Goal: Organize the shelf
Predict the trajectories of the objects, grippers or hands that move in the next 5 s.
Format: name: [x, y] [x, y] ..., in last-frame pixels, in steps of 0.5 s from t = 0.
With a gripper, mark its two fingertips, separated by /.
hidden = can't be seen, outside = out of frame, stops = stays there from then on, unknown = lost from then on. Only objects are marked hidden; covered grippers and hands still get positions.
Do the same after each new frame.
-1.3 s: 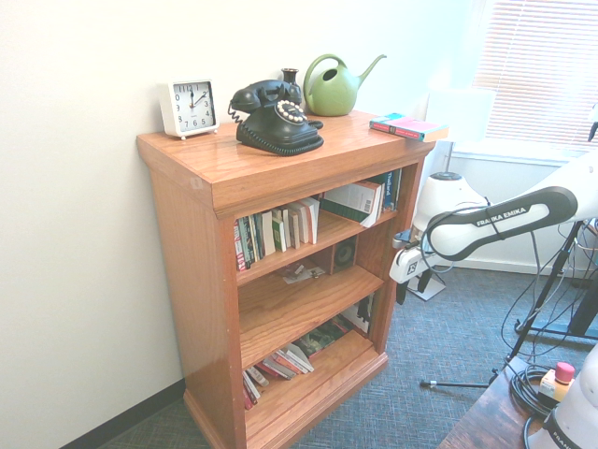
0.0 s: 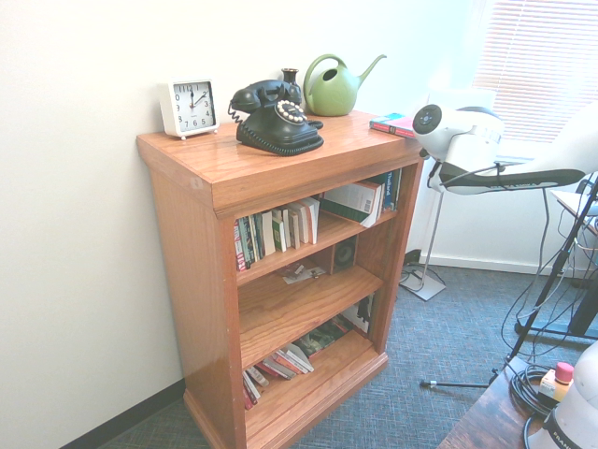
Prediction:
teal and pink book: [408, 127] [408, 127] [408, 127] hidden hidden hidden hidden hidden [414, 109] [418, 120] [406, 155]
robot gripper: [426, 158]/[454, 138] [433, 165]/[447, 126] [434, 163]/[440, 122] [429, 156]/[431, 115] [425, 151]/[427, 110] [425, 147]/[427, 118] [425, 140]/[426, 125] [425, 137]/[426, 128] [425, 124]/[430, 117] [427, 143]/[434, 138] [417, 181]/[424, 176]

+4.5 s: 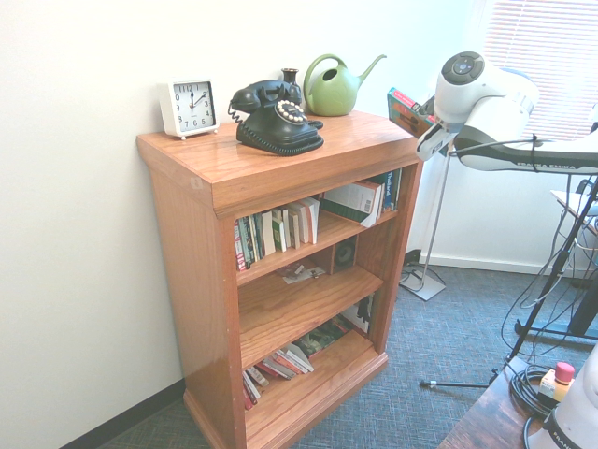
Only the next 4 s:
teal and pink book: [418, 120] [406, 155] [395, 190] [384, 225] [371, 226] [357, 227] [344, 226] [331, 223] [322, 220]
robot gripper: [427, 143]/[434, 138] [417, 181]/[424, 176] [407, 219]/[414, 214] [397, 257]/[404, 252] [385, 254]/[392, 248] [373, 250]/[380, 245] [361, 245]/[368, 240] [345, 240]/[352, 235] [333, 236]/[341, 232]

